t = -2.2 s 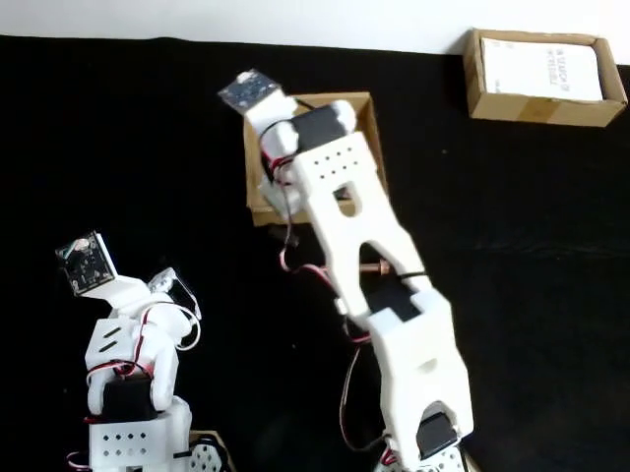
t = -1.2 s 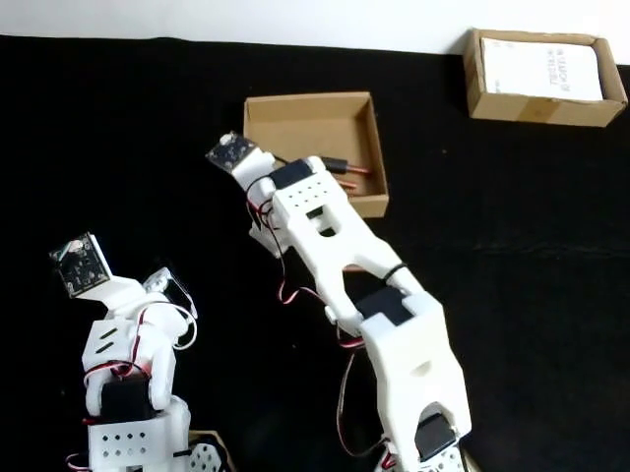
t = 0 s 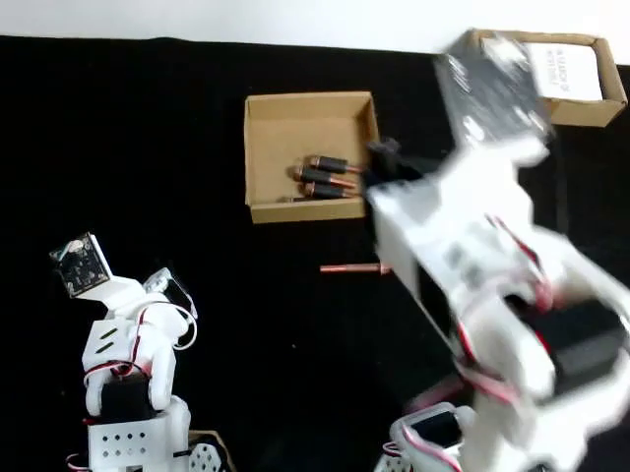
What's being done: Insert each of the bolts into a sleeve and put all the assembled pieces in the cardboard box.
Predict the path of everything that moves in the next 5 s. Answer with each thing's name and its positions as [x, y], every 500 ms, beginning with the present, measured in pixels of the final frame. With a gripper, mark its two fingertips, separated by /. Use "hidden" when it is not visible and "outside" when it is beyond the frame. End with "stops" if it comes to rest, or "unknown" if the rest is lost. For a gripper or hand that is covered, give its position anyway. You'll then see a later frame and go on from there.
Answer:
black sleeve: [384, 160] [479, 248] [531, 248] [584, 248] [610, 252] [618, 260] [616, 258] [615, 256] [615, 256] [587, 239] [503, 215]
left gripper: [153, 268]/[162, 265] [157, 271]/[167, 268] [182, 257]/[194, 255] [207, 242]/[220, 241] [257, 235]/[269, 239] [324, 233]/[334, 245] [346, 246]/[353, 266] [357, 255]/[361, 273] [361, 263]/[363, 270] [385, 241]/[390, 247] [401, 174]/[409, 182]
right gripper: [372, 167]/[398, 160] [465, 248]/[493, 250] [517, 243]/[546, 250] [570, 239]/[598, 250] [597, 241]/[623, 254] [607, 247]/[628, 262] [605, 244]/[628, 260] [603, 242]/[628, 258] [603, 242]/[628, 258] [574, 228]/[601, 242] [489, 207]/[515, 213]

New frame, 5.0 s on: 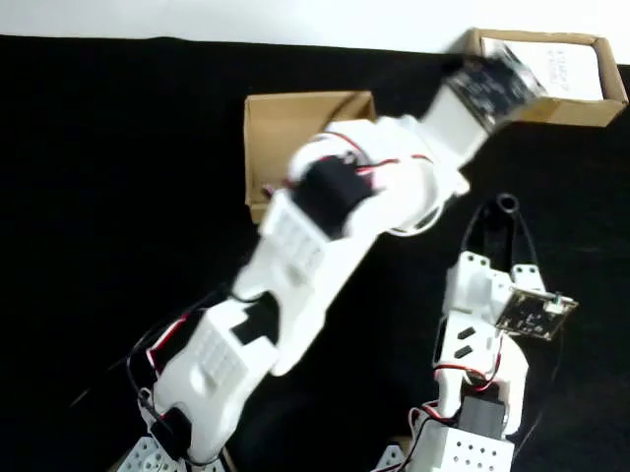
black sleeve: [503, 215] [478, 217] [452, 218] [439, 218] [433, 218] [430, 218] hidden hidden hidden [415, 218] [435, 184]
copper bolt: hidden hidden [316, 193] [340, 176] [380, 148] [417, 140] [434, 156] [433, 175] [425, 199] [416, 213] [436, 180]
left gripper: [401, 174]/[409, 182] [361, 182]/[374, 193] [321, 190]/[338, 203] [330, 177]/[348, 189] [372, 150]/[389, 158] [410, 142]/[427, 148] [427, 157]/[443, 164] [426, 174]/[441, 182] [416, 198]/[432, 209] [378, 233]/[395, 249] [294, 262]/[303, 266]
right gripper: [489, 207]/[515, 213] [464, 210]/[490, 214] [438, 212]/[465, 215] [425, 214]/[451, 215] [420, 214]/[445, 215] [414, 215]/[440, 216] [411, 216]/[438, 216] [411, 217]/[438, 217] [409, 218]/[434, 218] [403, 213]/[429, 211] [411, 179]/[436, 182]

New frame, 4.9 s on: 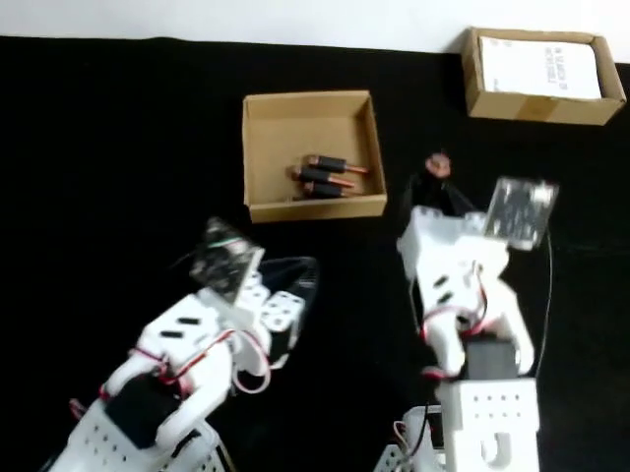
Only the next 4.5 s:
black sleeve: [435, 184] hidden hidden hidden hidden [344, 138] [335, 143] stops
copper bolt: [436, 180] hidden hidden hidden hidden [348, 145] [341, 149] stops
left gripper: [306, 263]/[315, 266] [245, 260]/[254, 263] [183, 258]/[193, 260] [177, 272]/[187, 272] [177, 272]/[187, 272] [177, 272]/[187, 272] [178, 276]/[187, 277] [176, 299]/[185, 299] [173, 331]/[182, 331] [172, 339]/[181, 339]
right gripper: [420, 180]/[446, 184] [375, 175]/[396, 172] [330, 169]/[346, 160] [332, 166]/[348, 156] [319, 165]/[345, 148] [352, 199]/[378, 189] [395, 247]/[416, 245] [424, 277]/[436, 277] [427, 325]/[437, 325] [426, 335]/[436, 335]

